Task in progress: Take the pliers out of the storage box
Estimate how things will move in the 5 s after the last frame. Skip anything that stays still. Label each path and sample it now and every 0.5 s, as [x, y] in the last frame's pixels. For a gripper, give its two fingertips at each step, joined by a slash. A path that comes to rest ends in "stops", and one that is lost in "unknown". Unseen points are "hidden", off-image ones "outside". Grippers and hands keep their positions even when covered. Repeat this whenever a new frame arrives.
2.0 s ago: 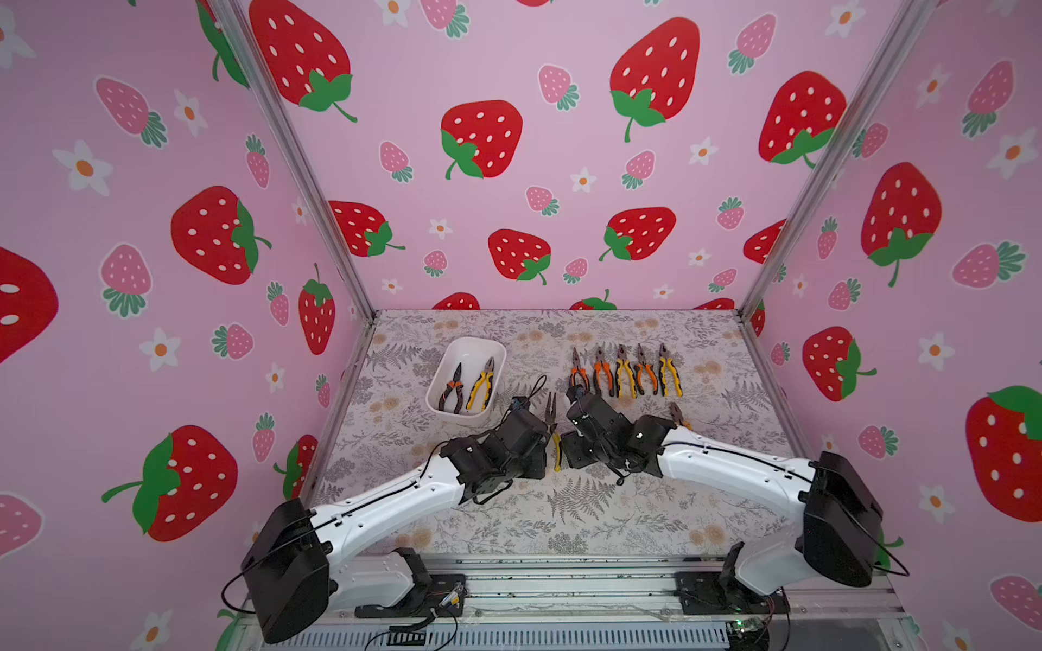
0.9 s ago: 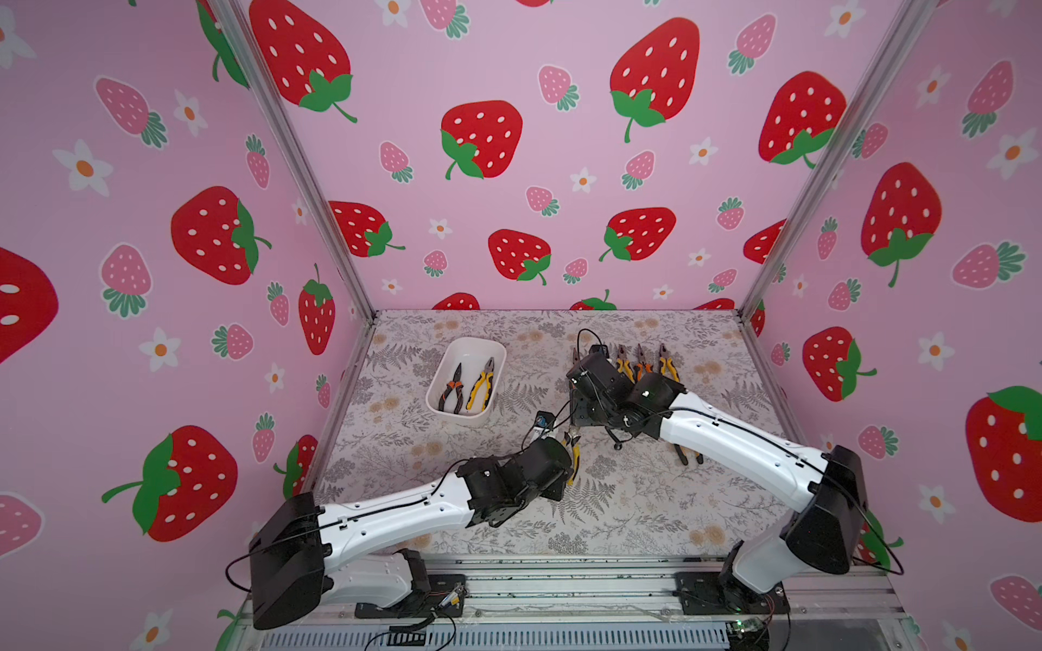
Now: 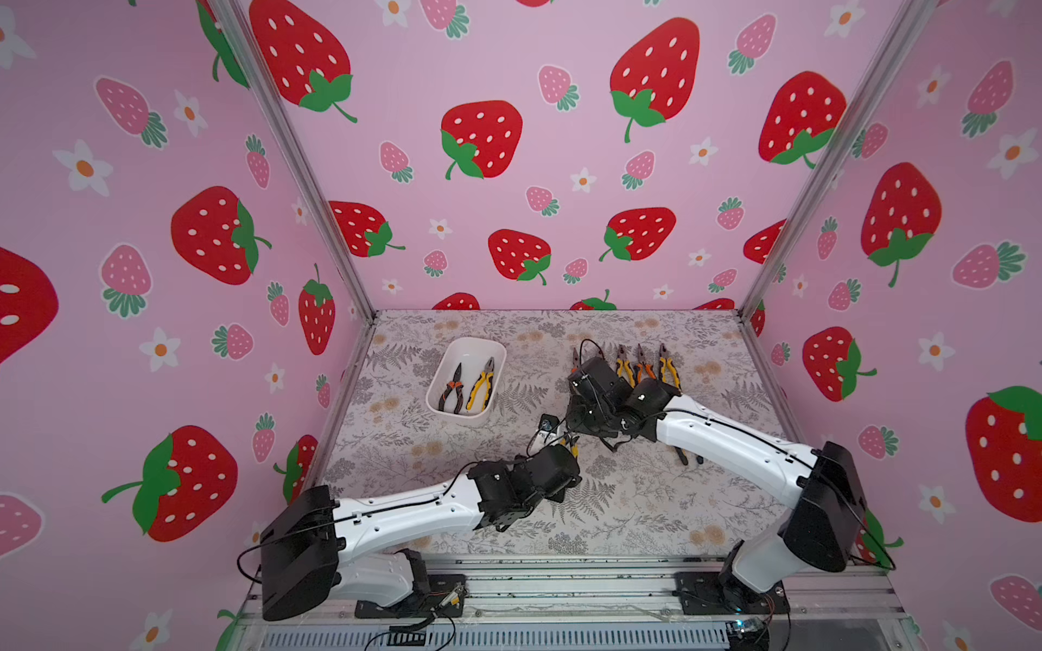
yellow and black long-nose pliers: [571, 448] [571, 448] [573, 448] [619, 436] [660, 437] [658, 442] [663, 438] [663, 438] [664, 438] [664, 438] hidden
robot's left gripper: [551, 462]/[557, 463] [552, 461]/[558, 462] [554, 462]/[560, 463] [545, 443]/[564, 447] [535, 457]/[553, 460] [538, 462]/[555, 465] [539, 462]/[555, 466] [539, 462]/[556, 466] [539, 462]/[556, 466] [535, 460]/[553, 464] [484, 423]/[502, 421]
robot's right gripper: [567, 419]/[579, 422] [567, 427]/[576, 430] [573, 427]/[580, 429] [641, 393]/[649, 394] [654, 423]/[660, 423] [653, 426]/[660, 426] [655, 423]/[661, 423] [653, 424]/[660, 424] [653, 425]/[662, 425] [653, 423]/[665, 423] [614, 420]/[628, 418]

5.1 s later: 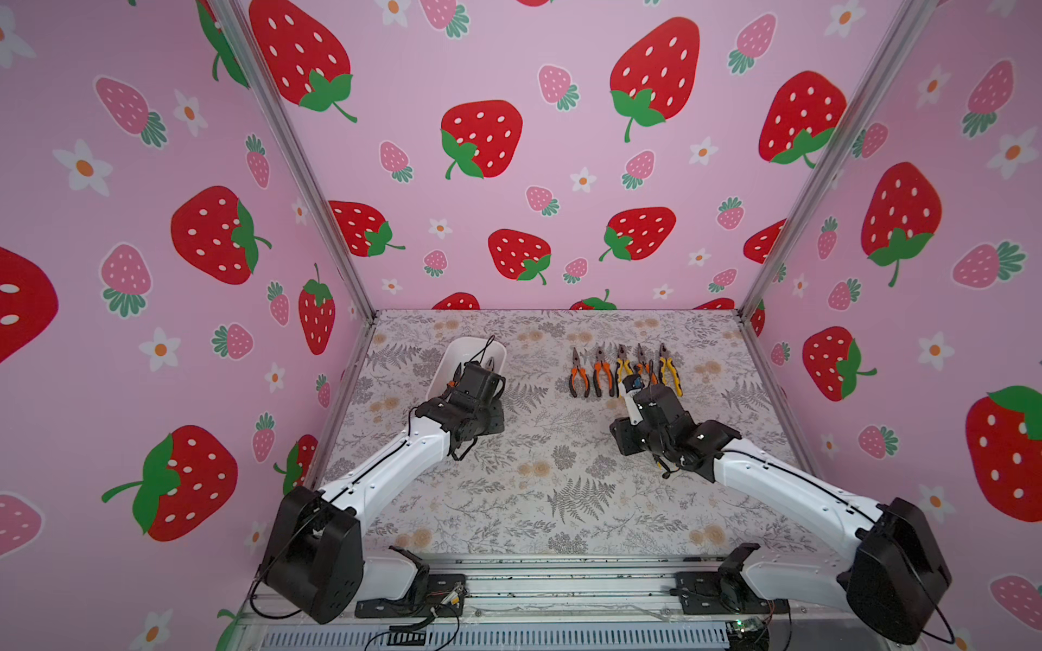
yellow-handled pliers: [482, 386] [482, 386] [482, 386] hidden hidden hidden [493, 391] [492, 391] [487, 383] [487, 394] [506, 404]
robot's left gripper: [480, 419]/[497, 416] [463, 391]/[478, 389] [470, 406]/[482, 405] [493, 407]/[505, 406] [492, 401]/[506, 401] [484, 393]/[498, 393] [487, 395]/[491, 395] [483, 396]/[487, 396] [476, 387]/[481, 387] [479, 397]/[483, 397] [499, 411]/[504, 412]
robot's right gripper: [613, 430]/[626, 427] [602, 429]/[616, 424] [601, 428]/[616, 424] [601, 428]/[617, 424] [601, 428]/[617, 424] [600, 426]/[616, 422] [599, 426]/[615, 422] [598, 425]/[614, 421] [598, 426]/[614, 422] [598, 426]/[614, 422] [588, 377]/[605, 374]

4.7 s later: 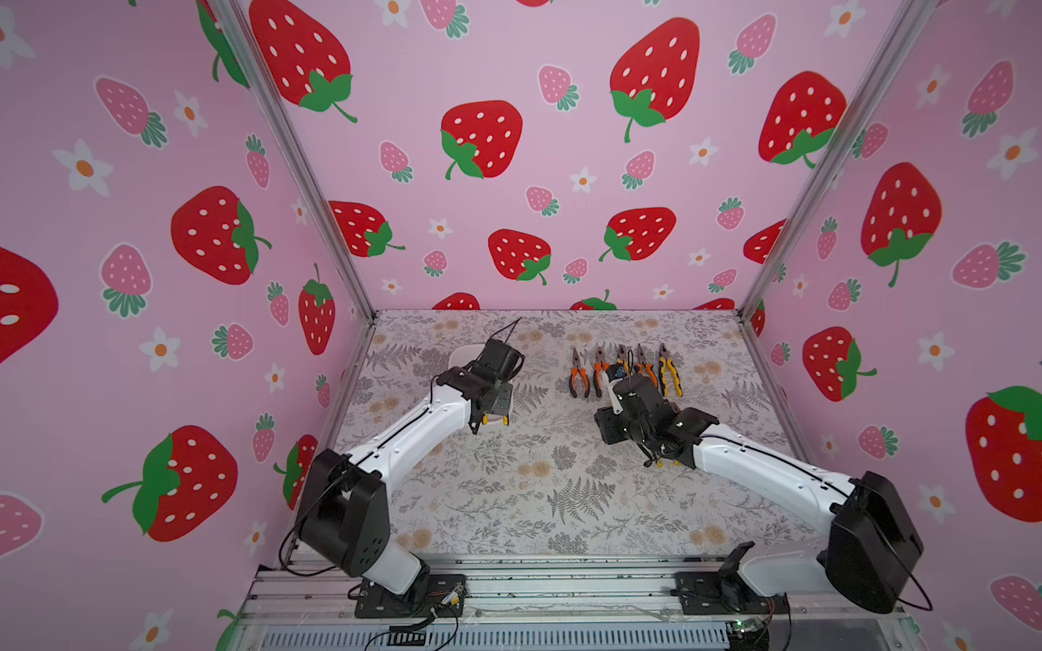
yellow-handled pliers: [495, 400] [513, 407] [528, 395] [533, 393] [536, 394] [539, 395] [541, 395] [566, 418] [600, 436] [630, 441] [632, 446]
robot's left gripper: [486, 396]/[491, 397] [503, 413]/[508, 414] [517, 405]/[522, 407] [524, 408]/[529, 410] [527, 408]/[532, 411] [528, 409]/[533, 411] [527, 409]/[531, 411] [514, 407]/[537, 415] [510, 431]/[530, 438] stops
robot's right gripper: [597, 419]/[612, 415] [578, 357]/[597, 357] [549, 356]/[567, 360] [537, 360]/[554, 365] [537, 374]/[554, 378] [536, 387]/[548, 390] [537, 386]/[545, 388] [559, 392]/[567, 393] [612, 425]/[619, 426] [627, 419]/[634, 419] [627, 426]/[635, 426]

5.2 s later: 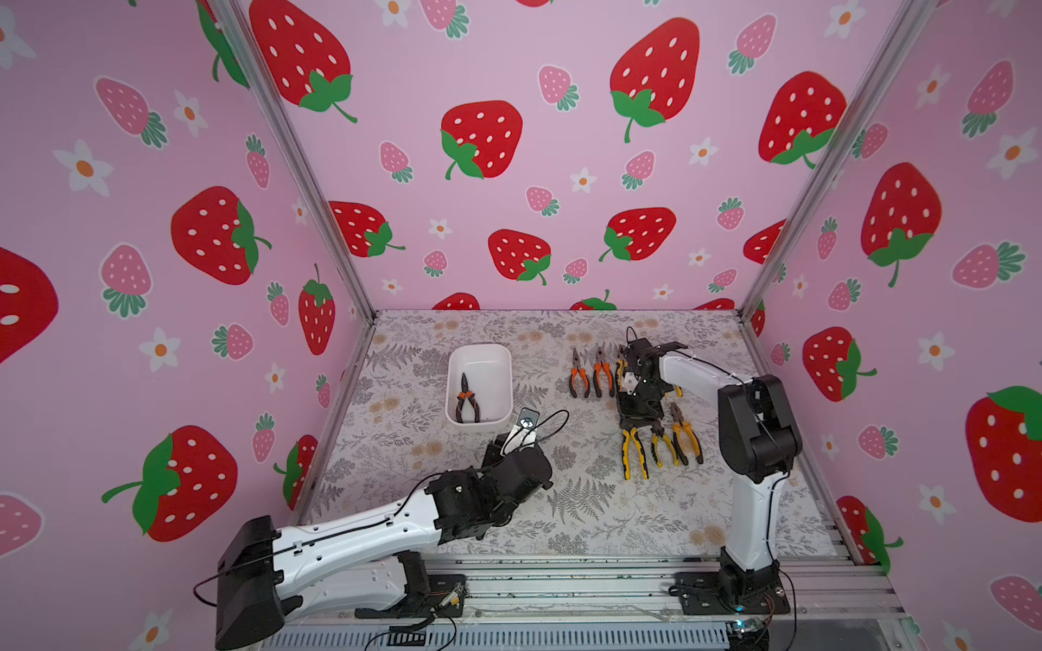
robot's left gripper: [515, 435]/[535, 442] [517, 436]/[536, 443] [518, 437]/[537, 445] [517, 437]/[537, 446] [477, 408]/[499, 409] [467, 398]/[485, 398] [478, 414]/[494, 413] [485, 410]/[490, 409] [492, 407]/[497, 407] [489, 402]/[504, 400] [476, 395]/[490, 394]
robot's right gripper: [628, 428]/[635, 429] [630, 429]/[637, 429] [632, 426]/[642, 426] [632, 425]/[645, 425] [637, 395]/[650, 395] [611, 433]/[624, 430] stops

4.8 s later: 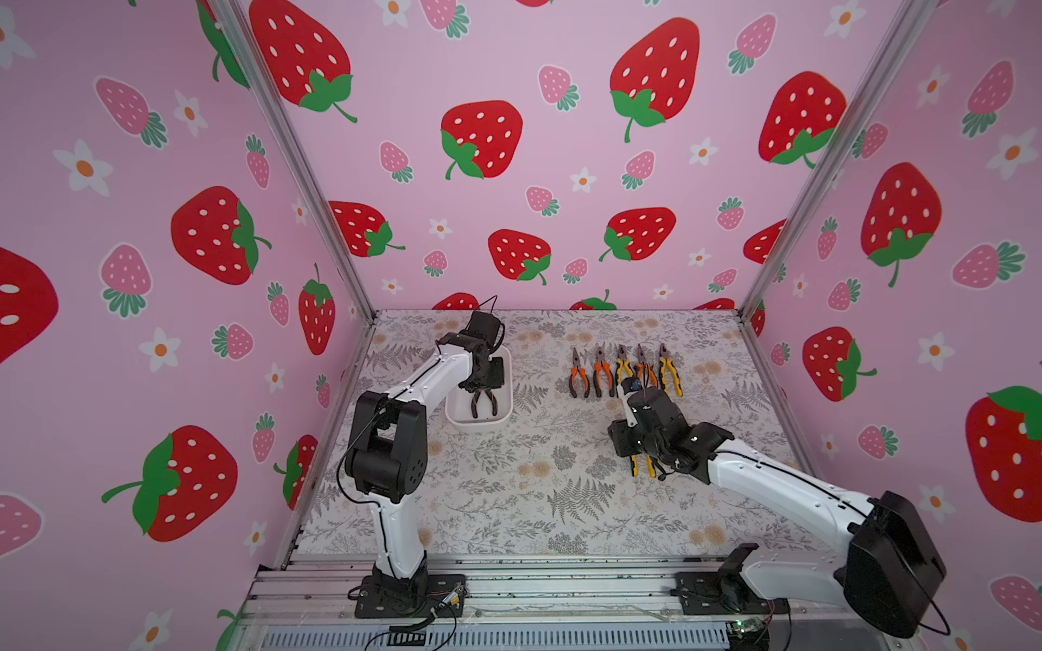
orange and black long-nose pliers: [484, 394] [483, 395] [483, 395] [485, 386] [506, 397] [536, 413] [546, 421] [549, 422] [552, 422] [565, 418] [617, 412]
robot's left gripper: [481, 383]/[497, 382] [470, 407]/[485, 406] [473, 414]/[480, 413] [470, 407]/[474, 406] [484, 417]/[488, 417] [514, 437]/[519, 439] [518, 439]/[522, 441] [522, 437]/[526, 438] [522, 438]/[526, 439] [519, 435]/[536, 441] [501, 433]/[522, 438]
robot's right gripper: [607, 432]/[621, 429] [607, 432]/[621, 429] [607, 432]/[621, 429] [606, 432]/[620, 429] [609, 412]/[623, 410] [578, 377]/[598, 379] [556, 390]/[575, 396] [541, 398]/[558, 404] [541, 409]/[550, 412] [552, 408]/[557, 409] [625, 396]/[631, 397]

